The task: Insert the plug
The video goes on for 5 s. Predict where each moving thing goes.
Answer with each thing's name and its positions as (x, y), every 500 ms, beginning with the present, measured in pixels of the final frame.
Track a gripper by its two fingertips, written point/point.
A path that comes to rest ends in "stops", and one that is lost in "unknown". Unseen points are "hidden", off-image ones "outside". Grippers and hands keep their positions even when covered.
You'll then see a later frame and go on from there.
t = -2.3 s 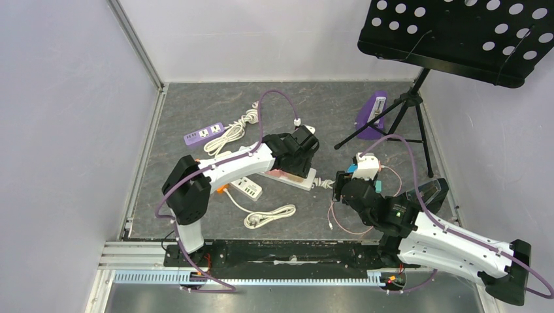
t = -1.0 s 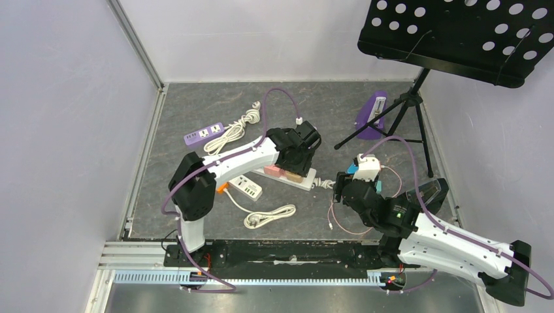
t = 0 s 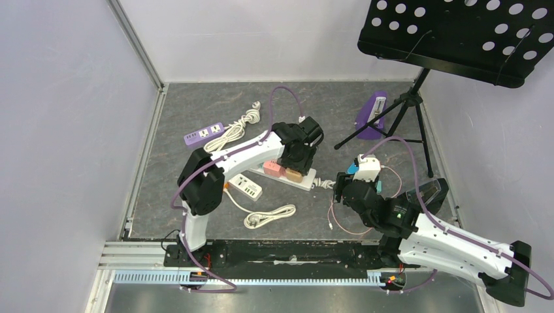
robot's left gripper: (288, 168)/(302, 173) (290, 168)/(304, 173) (290, 169)/(304, 173) (290, 168)/(305, 171) (289, 170)/(305, 173) (283, 163)/(300, 166) (280, 172)/(287, 172) (286, 177)/(291, 178) (282, 179)/(291, 179) (284, 172)/(292, 172) (286, 176)/(287, 177)
robot's right gripper: (334, 185)/(355, 185) (334, 186)/(355, 185) (334, 186)/(355, 185) (334, 186)/(355, 185) (331, 188)/(354, 187) (320, 182)/(343, 179) (298, 175)/(313, 172) (299, 185)/(309, 183) (298, 186)/(312, 183) (296, 175)/(308, 173) (294, 180)/(304, 178)

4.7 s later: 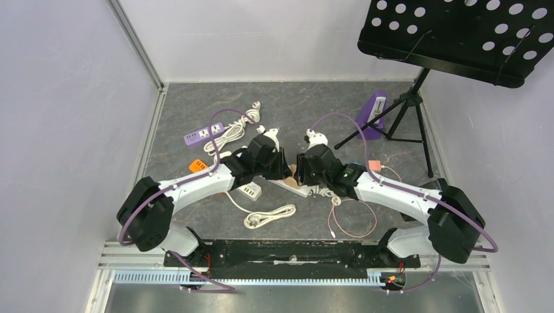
blue plug adapter: (357, 172) (357, 172) (357, 172) hidden hidden hidden (356, 171) (354, 170) (349, 167) (334, 158) (332, 156)
robot's left gripper: (287, 173)/(291, 174) (286, 176)/(287, 176) (288, 172)/(289, 173) (280, 166)/(283, 166) (246, 155)/(253, 154) (252, 155)/(254, 155) (256, 154)/(258, 154) (252, 151)/(260, 150) (266, 154)/(277, 154) (302, 172)/(312, 176) (316, 169)/(329, 174)
robot's right gripper: (296, 176)/(306, 174) (294, 180)/(303, 179) (296, 175)/(303, 175) (300, 168)/(316, 166) (323, 166)/(341, 166) (344, 173)/(363, 175) (346, 169)/(369, 176) (349, 169)/(367, 179) (344, 165)/(358, 174) (327, 154)/(338, 165) (326, 152)/(334, 164)

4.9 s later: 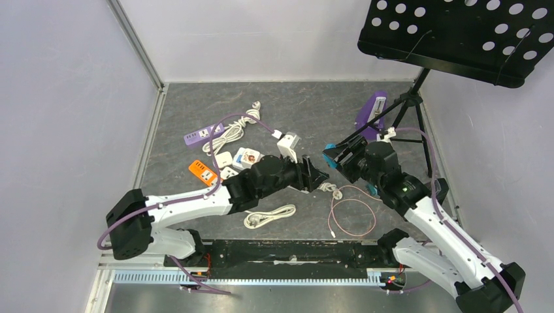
blue plug adapter: (332, 156) (332, 156) (332, 155) (331, 156) (320, 143) (314, 136) (311, 141) (306, 151) (306, 156) (307, 155) (307, 152)
robot's left gripper: (315, 169)/(328, 174) (325, 167)/(337, 171) (330, 160)/(333, 161) (331, 164)/(331, 164) (309, 142)/(309, 142) (307, 140)/(307, 140) (305, 143)/(307, 145) (297, 146)/(299, 148) (299, 154)/(299, 154) stops
robot's right gripper: (326, 152)/(335, 164) (326, 151)/(334, 163) (326, 151)/(334, 163) (331, 150)/(342, 162) (325, 150)/(332, 143) (315, 142)/(317, 134) (315, 134)/(315, 132) (308, 146)/(309, 145) (306, 154)/(306, 151) (301, 161)/(302, 154) (299, 160)/(299, 158)

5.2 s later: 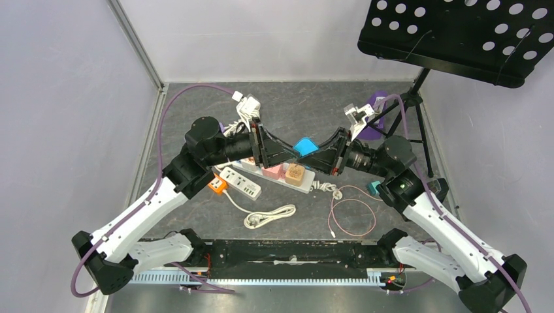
blue plug adapter: (306, 150) (285, 154) (268, 156) (268, 156) (268, 157) (269, 157) (269, 158) hidden (270, 159) stops
robot's left gripper: (295, 148)/(299, 153) (231, 139)/(250, 140) (215, 150)/(235, 149) stops
robot's right gripper: (299, 158)/(299, 156) (283, 159)/(284, 157) (268, 162)/(270, 159) (269, 161)/(270, 158) (270, 161)/(272, 157) (270, 162)/(272, 159) (270, 164)/(272, 161) (264, 164)/(271, 153) (269, 162)/(272, 157) stops

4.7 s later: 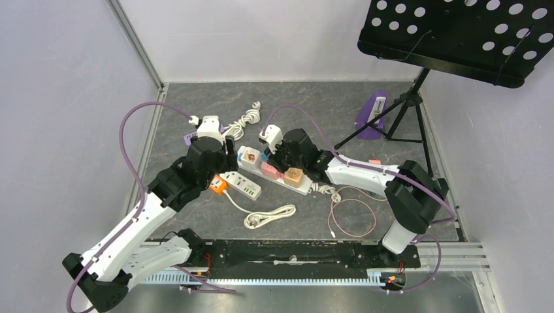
tan cube adapter: (293, 177) (293, 177) (293, 176) (293, 175) (294, 171) (299, 162) (305, 158) stops
blue plug adapter: (270, 159) (270, 159) (271, 159) (271, 159) (274, 154) (284, 141) (293, 135) stops
long white power strip: (274, 172) (274, 172) (274, 172) (274, 172) (276, 166) (284, 154) (294, 149) stops
pink cube adapter: (271, 169) (271, 169) (271, 169) (271, 169) (274, 163) (284, 151) (293, 144) stops
white cube adapter with picture: (250, 157) (250, 157) (251, 157) (251, 157) (255, 151) (268, 136) (279, 128) stops
small white power strip: (241, 183) (241, 183) (241, 183) (241, 183) (241, 183) (241, 183) (241, 183) (244, 183) (251, 180) (258, 178) (258, 178)
robot's left gripper: (216, 153)/(235, 153) (216, 154)/(235, 153) (219, 158)/(239, 158) (223, 164)/(242, 164) (224, 165)/(243, 164) (228, 167)/(247, 166) (231, 185)/(249, 181) (245, 185)/(257, 181) (261, 186)/(271, 184) (259, 178)/(273, 175) (255, 178)/(269, 175)
robot's right gripper: (269, 161)/(271, 158) (268, 170)/(281, 153) (287, 186)/(302, 166) (293, 192)/(306, 173) (295, 185)/(308, 169) (302, 170)/(320, 160) (303, 161)/(324, 152) (319, 160)/(342, 155) (345, 169)/(367, 172) (369, 177)/(389, 189) (375, 182)/(387, 193)

